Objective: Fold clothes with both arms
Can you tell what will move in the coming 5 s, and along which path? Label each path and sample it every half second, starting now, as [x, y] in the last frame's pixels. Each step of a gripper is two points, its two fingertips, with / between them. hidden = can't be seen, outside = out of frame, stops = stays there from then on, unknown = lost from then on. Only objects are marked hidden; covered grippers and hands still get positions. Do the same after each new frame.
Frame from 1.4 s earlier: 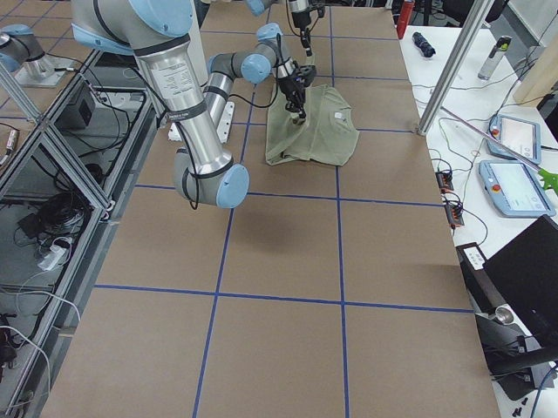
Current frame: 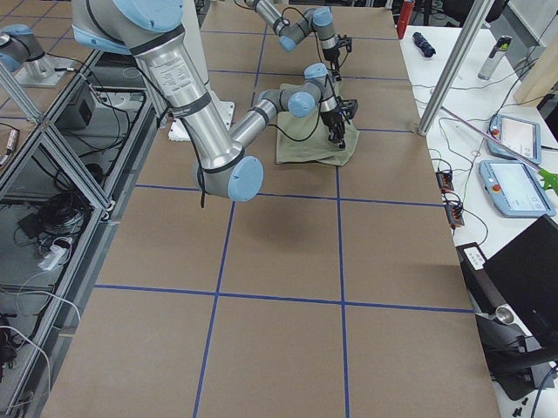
olive green shirt: [316, 127] [316, 127] [316, 127] [316, 127] [316, 127] [316, 127] [316, 127] [316, 126] [316, 124] [320, 121] [332, 112]
robot's left gripper: [338, 81]/[338, 81] [337, 82]/[337, 82] [336, 80]/[335, 84] [316, 71]/[312, 79] [294, 73]/[291, 80] [290, 81]/[288, 87] [289, 85]/[288, 90] [283, 89]/[282, 93] [284, 89]/[284, 89] [301, 77]/[301, 77] [336, 71]/[336, 72]
robot's right gripper: [343, 147]/[343, 147] [347, 154]/[347, 155] [347, 155]/[347, 156] [341, 139]/[338, 151] [338, 134]/[335, 149] [338, 133]/[335, 149] stops

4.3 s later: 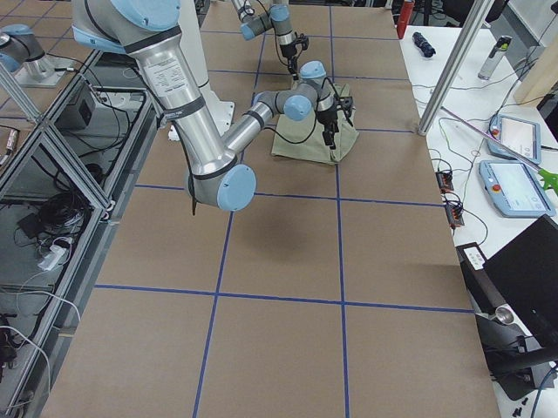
olive green shirt: [316, 124] [328, 115] [340, 107] [352, 98] [353, 98] [353, 98] [353, 98] [353, 98] [353, 98] [348, 101] [333, 108]
robot's left gripper: [294, 82]/[294, 82] [324, 70]/[324, 71] [363, 73]/[363, 73] [376, 64]/[375, 66] [365, 59]/[362, 67] [357, 57]/[353, 65] [356, 58]/[352, 67] stops
robot's right gripper: [337, 133]/[334, 149] [335, 132]/[332, 148] [333, 129]/[330, 145] [330, 125]/[327, 141] [328, 112]/[323, 127] [332, 112]/[326, 123] [328, 117]/[322, 126] [323, 119]/[319, 127] [320, 122]/[317, 128] [318, 125]/[318, 125] [294, 127]/[294, 128]

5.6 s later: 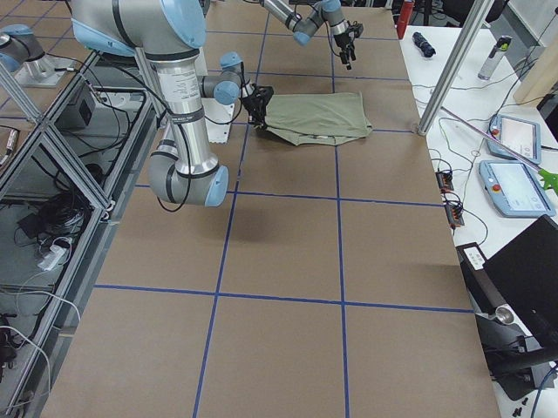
robot's right gripper: [267, 128]/[267, 128] [269, 122]/[265, 131] [279, 116]/[277, 128] [276, 124]/[276, 134] [275, 129]/[276, 135] [275, 128]/[276, 134] [272, 128]/[273, 133] [271, 130]/[272, 135] [272, 131]/[272, 133] stops

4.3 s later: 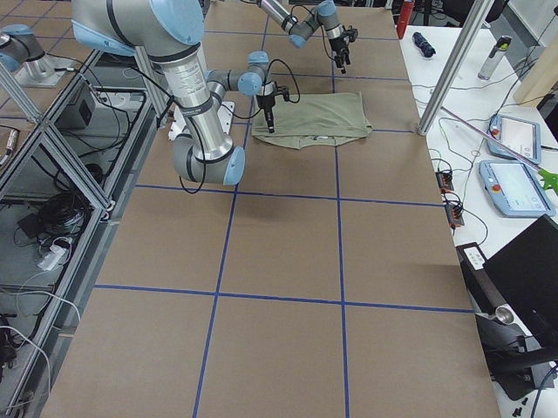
robot's left gripper: [348, 66]/[343, 74] [346, 66]/[341, 74] [346, 67]/[341, 75] [346, 67]/[341, 75] [345, 67]/[341, 75] [341, 68]/[337, 74] [312, 70]/[308, 74] [278, 78]/[280, 81] [264, 92]/[269, 93] [257, 97]/[262, 99] [254, 99]/[258, 101]
robot's right gripper: [272, 130]/[272, 133] [272, 129]/[272, 130] [273, 131]/[273, 131] [270, 142]/[270, 142] [267, 142]/[267, 146] [279, 123]/[278, 136] [278, 116]/[275, 134] [284, 119]/[276, 138] stops

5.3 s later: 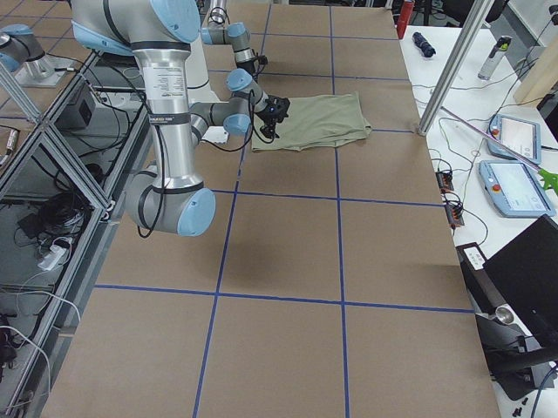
olive green shirt: [310, 123] [310, 123] [310, 123] [310, 123] [310, 123] [310, 123] [310, 122] [310, 122] [306, 120] [297, 116] [288, 113]
robot's left gripper: [253, 99]/[257, 101] [254, 101]/[258, 102] [255, 102]/[258, 104] [257, 104]/[257, 104] [257, 103]/[257, 103] [257, 103]/[257, 103] [257, 103]/[257, 103] [257, 103]/[257, 103] [257, 103]/[257, 103] [254, 90]/[254, 90] [246, 59]/[246, 59]
robot's right gripper: [287, 118]/[278, 137] [287, 118]/[278, 137] [287, 119]/[278, 138] [285, 120]/[277, 138] [276, 121]/[265, 136] [267, 130]/[257, 143] [267, 131]/[257, 143] [268, 133]/[260, 142] [266, 134]/[265, 135] [265, 118]/[264, 119] [251, 92]/[250, 93]

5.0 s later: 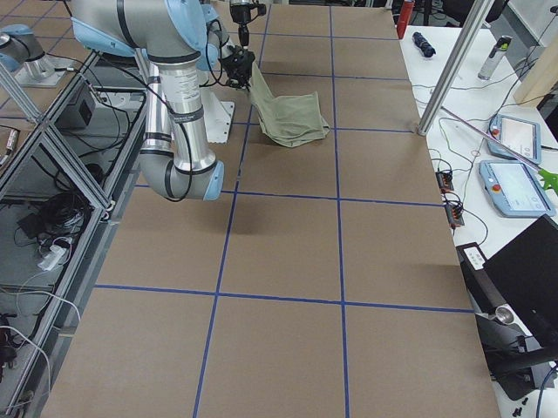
olive green shirt: [288, 112] [291, 113] [295, 114] [297, 116] [297, 118] [297, 119] [297, 119] [298, 119] stops
robot's left gripper: [246, 58]/[246, 58] [263, 71]/[263, 71] [291, 71]/[291, 71] [301, 80]/[301, 80] [304, 87]/[304, 88] [306, 88]/[306, 89] [307, 89]/[307, 89] [308, 88]/[309, 88] [313, 88]/[313, 89] [318, 81]/[319, 86] [321, 71]/[320, 80]
robot's right gripper: [250, 91]/[249, 92] [267, 93]/[266, 94] [294, 99]/[294, 100] [306, 102]/[305, 103] [314, 109]/[313, 110] [318, 116]/[317, 116] [321, 118]/[319, 120] [324, 113]/[318, 121] [322, 96]/[313, 111] [314, 93]/[305, 108] [314, 107]/[306, 120]

